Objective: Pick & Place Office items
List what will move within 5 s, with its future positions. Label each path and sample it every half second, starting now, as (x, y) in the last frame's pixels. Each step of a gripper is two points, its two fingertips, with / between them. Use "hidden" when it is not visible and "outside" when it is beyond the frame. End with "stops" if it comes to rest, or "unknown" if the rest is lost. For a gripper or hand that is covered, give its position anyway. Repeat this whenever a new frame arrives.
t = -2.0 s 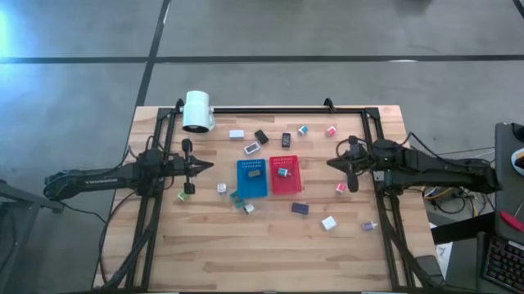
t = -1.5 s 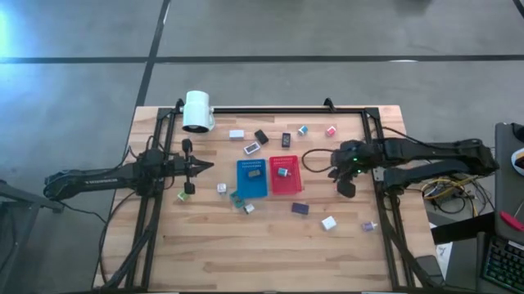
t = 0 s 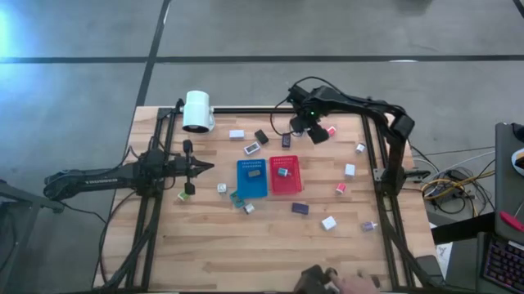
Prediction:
small teal and white stamp: (302, 131) hidden hidden hidden (292, 114) (307, 141) (319, 147) (331, 148) (333, 148) (333, 148) (322, 151)
robot's right gripper: (308, 134)/(302, 125) (306, 133)/(300, 125) (304, 136)/(300, 129) (303, 137)/(301, 132) (292, 119)/(292, 113) (307, 147)/(306, 140) (317, 153)/(317, 147) (328, 152)/(328, 146) (328, 152)/(329, 146) (328, 152)/(329, 146) (321, 153)/(322, 147)

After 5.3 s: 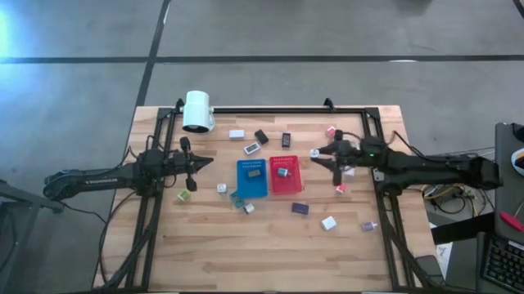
small teal and white stamp: (314, 154) (295, 164) (283, 170) hidden hidden hidden (288, 184) stops
robot's right gripper: (310, 159)/(310, 153) (292, 168)/(292, 161) (289, 174)/(289, 168) (289, 183)/(288, 177) (290, 186)/(289, 181) (290, 188)/(289, 180) (282, 177)/(281, 168) (298, 163)/(298, 159) (317, 164)/(317, 164) (320, 170)/(320, 170) (322, 167)/(322, 167)

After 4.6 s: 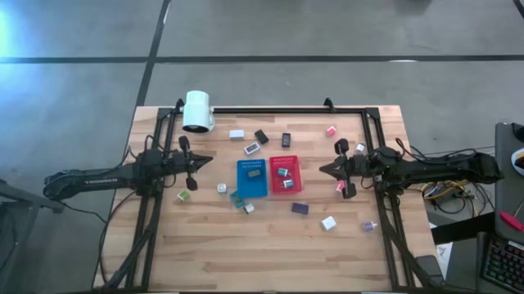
robot's left gripper: (213, 158)/(213, 158) (213, 157)/(213, 157) (212, 157)/(213, 157) (211, 151)/(211, 151) (222, 129)/(222, 129) (255, 117)/(257, 120) (253, 114)/(257, 127) (235, 114)/(235, 128) (235, 123)/(234, 136) (234, 128)/(233, 140) (233, 132)/(232, 141)
robot's right gripper: (319, 169)/(319, 169) (323, 166)/(323, 166) (330, 163)/(330, 163) (334, 163)/(334, 163) (332, 158)/(332, 158) stops

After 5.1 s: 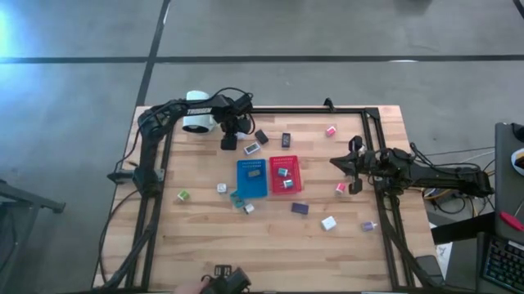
white rectangular block: (237, 135) (240, 131) (249, 128) (228, 144) (209, 154) (204, 156) (200, 160) (201, 163) (201, 163) (210, 152) (219, 141)
robot's left gripper: (233, 133)/(232, 140) (234, 126)/(234, 132) (247, 129)/(247, 137) (230, 145)/(229, 153) (212, 153)/(212, 161) (207, 154)/(207, 163) (204, 159)/(204, 168) (205, 160)/(205, 169) (205, 160)/(205, 169) (204, 154)/(204, 163) (210, 138)/(211, 146)

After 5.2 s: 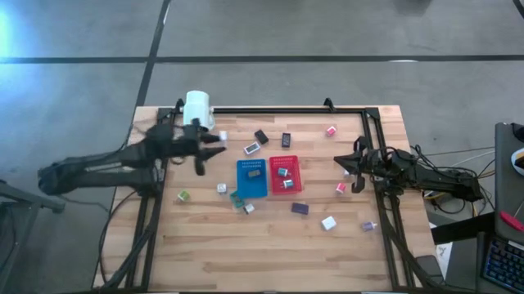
white rectangular block: (223, 137) (249, 155) (256, 173) (255, 177) stops
robot's left gripper: (227, 140)/(228, 148) (252, 160)/(253, 168) (253, 171)/(253, 179) (253, 178)/(252, 185) (252, 176)/(251, 187) (257, 165)/(255, 179) (232, 159)/(232, 160) (206, 156)/(206, 156) (202, 162)/(202, 162) (207, 164)/(207, 164) (207, 163)/(207, 163)

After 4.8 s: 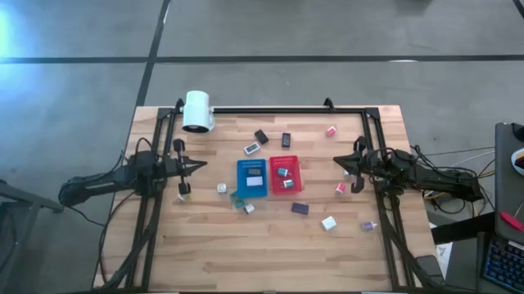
robot's left gripper: (207, 163)/(207, 163) (207, 163)/(207, 163) (205, 161)/(205, 161) (198, 146)/(198, 146) (210, 142)/(210, 142) (212, 143)/(213, 143) stops
robot's right gripper: (333, 159)/(333, 159) (333, 159)/(333, 159) (337, 155)/(337, 155) (340, 148)/(340, 148) (332, 144)/(332, 144) (321, 133)/(321, 133) (331, 139)/(331, 139) (338, 161)/(338, 161) (334, 189)/(333, 183) (328, 221)/(323, 210) (331, 231)/(325, 217)

